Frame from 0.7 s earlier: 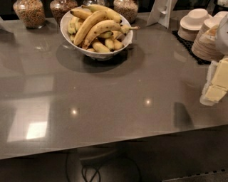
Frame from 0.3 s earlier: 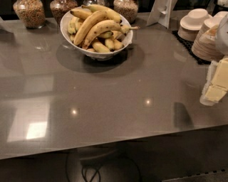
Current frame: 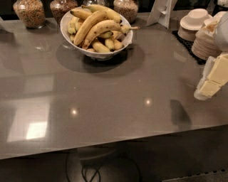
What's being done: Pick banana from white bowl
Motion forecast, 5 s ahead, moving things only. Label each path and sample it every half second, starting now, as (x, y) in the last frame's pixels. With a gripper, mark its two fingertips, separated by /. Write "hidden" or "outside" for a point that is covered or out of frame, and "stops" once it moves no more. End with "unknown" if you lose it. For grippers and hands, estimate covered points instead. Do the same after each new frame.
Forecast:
robot gripper with cream fingers: (198, 96)/(198, 34) (177, 77)/(181, 19) (152, 60)/(160, 9) (132, 57)/(140, 7) (125, 56)/(133, 7) (122, 55)/(130, 6) (114, 52)/(123, 5) (110, 43)/(116, 9) (107, 34)/(110, 12) (105, 33)/(109, 13) (104, 32)/(107, 16)

